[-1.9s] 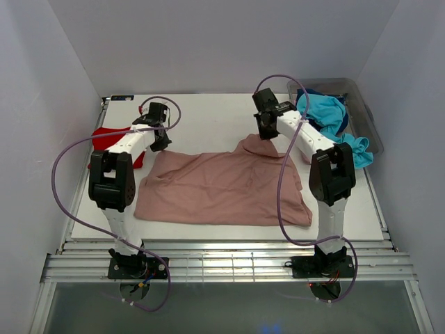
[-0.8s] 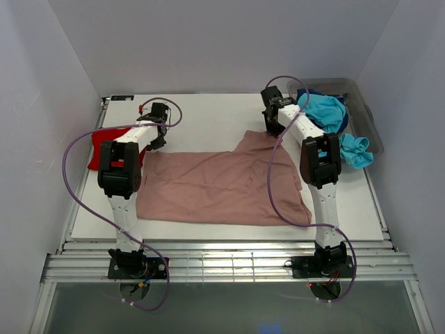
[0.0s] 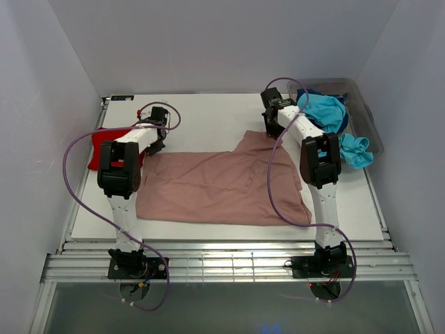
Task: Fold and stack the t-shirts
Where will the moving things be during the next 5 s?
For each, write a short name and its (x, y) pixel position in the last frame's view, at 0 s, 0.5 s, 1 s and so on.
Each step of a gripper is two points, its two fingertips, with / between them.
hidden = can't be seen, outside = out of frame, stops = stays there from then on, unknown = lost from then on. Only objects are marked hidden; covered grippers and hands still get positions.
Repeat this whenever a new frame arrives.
dusty pink t-shirt: (226, 185) (226, 184) (226, 188) (225, 194) (224, 198) stops
robot's left gripper: (149, 154)/(149, 154) (147, 158)/(147, 158) (146, 164)/(146, 164) (141, 173)/(141, 173) (138, 185)/(138, 185) (135, 187)/(139, 186) (145, 173)/(147, 172) (153, 175)/(155, 174) (153, 175)/(156, 174) stops
robot's right gripper: (276, 137)/(276, 137) (278, 131)/(278, 131) (285, 146)/(285, 146) (287, 167)/(287, 167) (295, 189)/(295, 189) (297, 201)/(308, 199) (272, 182)/(280, 181) (260, 180)/(267, 179) (264, 183)/(270, 181) (266, 182)/(266, 182) (253, 207)/(253, 207)

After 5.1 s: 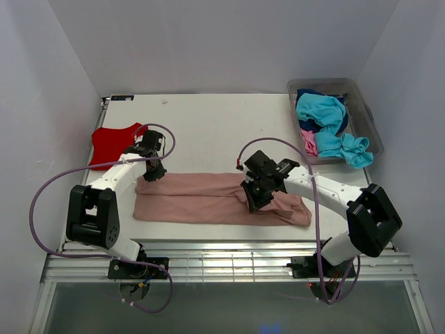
dusty pink t-shirt: (222, 199) (222, 199) (222, 199) (224, 197) (219, 186) (215, 180) (216, 180) (216, 180) (216, 180) (219, 178) (228, 173)
robot's left gripper: (156, 179)/(158, 178) (156, 179)/(158, 179) (157, 188)/(157, 188) (157, 188)/(157, 188) (161, 196)/(161, 196) (174, 217)/(174, 217) (195, 189)/(195, 189) (187, 212)/(187, 212) (185, 218)/(185, 218) (199, 212)/(199, 212) (217, 214)/(217, 214)
robot's right gripper: (251, 210)/(251, 210) (246, 218)/(251, 215) (267, 196)/(267, 196) (280, 203)/(280, 203) (277, 172)/(277, 172) (258, 138)/(258, 138) (252, 114)/(253, 114) (246, 128)/(246, 128) (250, 153)/(250, 153) (247, 146)/(247, 146) (248, 132)/(248, 132)

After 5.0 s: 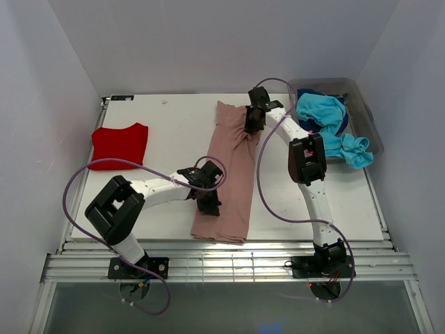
dusty pink t-shirt: (229, 173) (235, 166) (236, 166) (236, 166) (236, 166) (236, 166) (236, 165) (236, 164) (235, 154) (235, 146) (235, 141)
robot's left gripper: (218, 214)/(218, 214) (230, 205)/(230, 205) (231, 175)/(240, 173) (202, 220)/(215, 217) (200, 233)/(212, 230) (206, 229)/(219, 226) (215, 231)/(219, 229) (218, 228)/(218, 228) (219, 195)/(219, 195) (223, 164)/(223, 164) (220, 148)/(220, 148)
robot's right gripper: (248, 131)/(248, 131) (246, 120)/(246, 120) (256, 93)/(265, 92) (261, 220)/(272, 218) (261, 232)/(273, 231) (254, 230)/(265, 229) (255, 230)/(259, 230) (257, 221)/(257, 221) (253, 199)/(253, 199) (252, 165)/(252, 165) (257, 151)/(257, 151)

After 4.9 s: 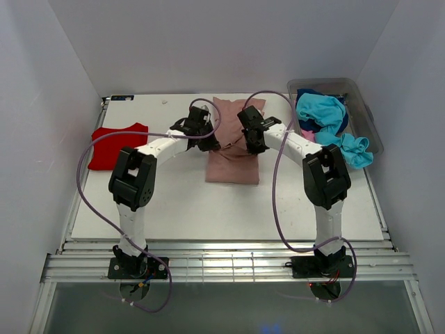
dusty pink t-shirt: (235, 141) (236, 140) (237, 138) (237, 137) (237, 137) (237, 137) (237, 137) (236, 143) (236, 160) (235, 177) (236, 181)
robot's left gripper: (220, 147)/(220, 147) (221, 145)/(221, 145) (220, 139)/(222, 138) (215, 118)/(225, 115) (208, 175)/(219, 172) (210, 172)/(221, 169) (213, 171)/(223, 168) (219, 181)/(219, 181) (214, 224)/(214, 224) (212, 217)/(212, 217) (214, 195)/(214, 195)
robot's right gripper: (257, 153)/(257, 153) (257, 146)/(257, 146) (257, 136)/(259, 136) (255, 120)/(264, 119) (255, 173)/(267, 171) (254, 171)/(267, 170) (253, 172)/(264, 171) (257, 177)/(257, 177) (259, 217)/(259, 217) (255, 222)/(255, 222) (257, 194)/(257, 194)

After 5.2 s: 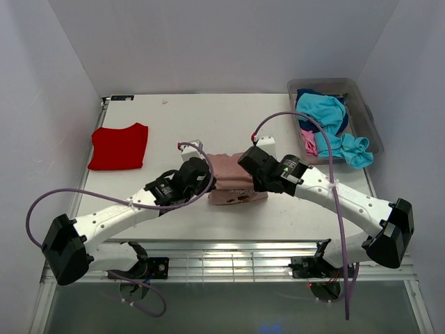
dusty pink t-shirt: (237, 178) (239, 177) (240, 175) (241, 172) (241, 172) (241, 172) (241, 172) (241, 172) (243, 173) (248, 176) (241, 175)
robot's left gripper: (214, 179)/(214, 179) (217, 164)/(217, 164) (219, 159)/(220, 159) (215, 118)/(221, 117) (209, 167)/(224, 164) (210, 170)/(224, 167) (206, 178)/(222, 174) (213, 178)/(230, 173) (227, 176)/(242, 170) (238, 177)/(240, 177) (226, 174)/(228, 174)
robot's right gripper: (262, 182)/(262, 182) (263, 169)/(263, 169) (263, 161)/(264, 161) (260, 119)/(267, 118) (257, 173)/(257, 173) (251, 175)/(251, 175) (245, 169)/(245, 169) (244, 170)/(244, 170) (243, 173)/(243, 173) (244, 179)/(244, 179) (246, 174)/(246, 174)

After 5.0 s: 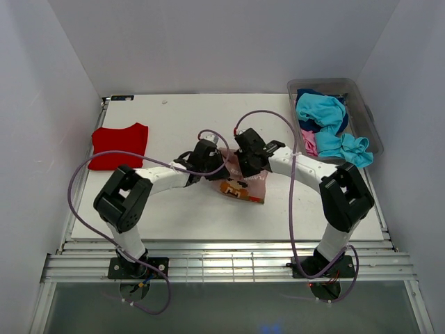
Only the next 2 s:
dusty pink t-shirt: (241, 175) (186, 148) (150, 132) (130, 136) (124, 142)
robot's left gripper: (225, 174)/(228, 173) (178, 147)/(181, 147) (142, 124)/(146, 123) (120, 133)/(123, 131) (99, 142)/(107, 139)
robot's right gripper: (246, 174)/(246, 174) (249, 168)/(249, 168) (254, 179)/(254, 179) (258, 185)/(258, 185) (256, 188)/(265, 186)

